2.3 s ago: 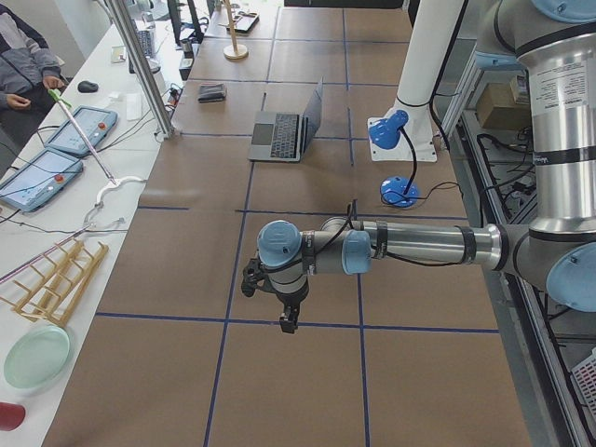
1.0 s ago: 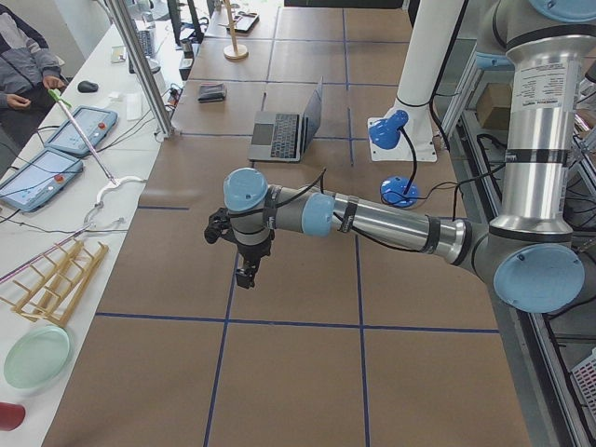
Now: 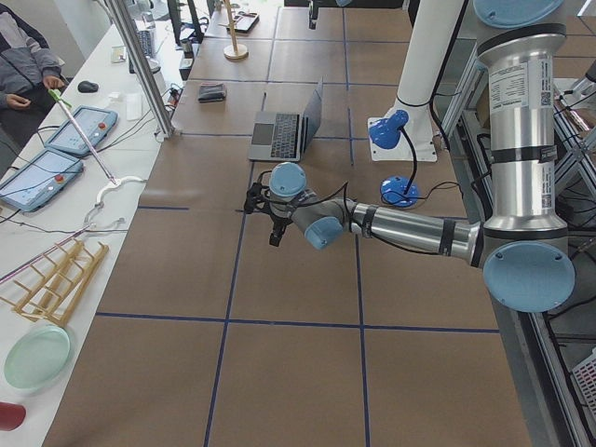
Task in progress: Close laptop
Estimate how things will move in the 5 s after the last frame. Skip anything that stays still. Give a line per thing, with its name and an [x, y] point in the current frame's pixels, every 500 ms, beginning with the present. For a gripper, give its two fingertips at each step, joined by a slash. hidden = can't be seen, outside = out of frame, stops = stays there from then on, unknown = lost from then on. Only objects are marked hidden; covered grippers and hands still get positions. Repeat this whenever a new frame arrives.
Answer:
left gripper: [274, 247]/[276, 244] [293, 218]/[295, 215] [312, 188]/[314, 187] [327, 163]/[329, 161] [327, 152]/[329, 150] [325, 147]/[327, 145] [324, 145]/[325, 143] [322, 144]/[324, 142] [316, 143]/[318, 141] [304, 142]/[305, 140] [286, 140]/[288, 138]
right gripper: [312, 30]/[313, 28] [323, 49]/[324, 47] [334, 67]/[335, 65] [341, 79]/[342, 77] [338, 87]/[339, 85] [333, 91]/[334, 89] [325, 90]/[326, 88] [318, 90]/[319, 88] [311, 88]/[312, 86] [303, 87]/[304, 85] [294, 85]/[295, 83]

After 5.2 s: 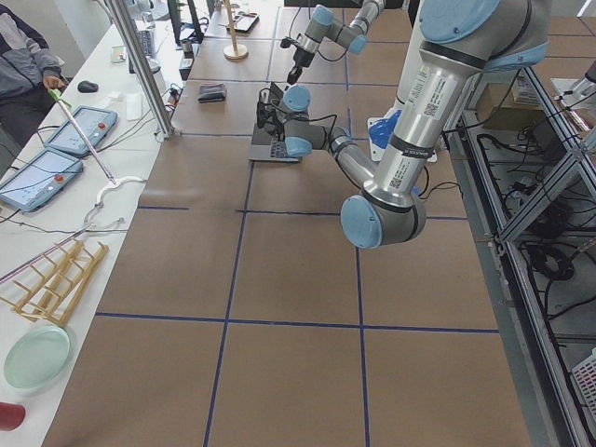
left gripper: [278, 140]/[280, 138] [270, 147]/[272, 146] [264, 153]/[266, 152] [260, 166]/[262, 164] [252, 222]/[253, 220] [252, 266]/[253, 263] [262, 297]/[263, 294] [271, 328]/[272, 324] [277, 332]/[278, 328] stops
right gripper: [290, 84]/[291, 82] [280, 93]/[281, 91] [273, 99]/[274, 97] [274, 92]/[275, 90] [281, 63]/[281, 61] [288, 41]/[288, 39] [297, 26]/[297, 24] [305, 10]/[306, 8] stops

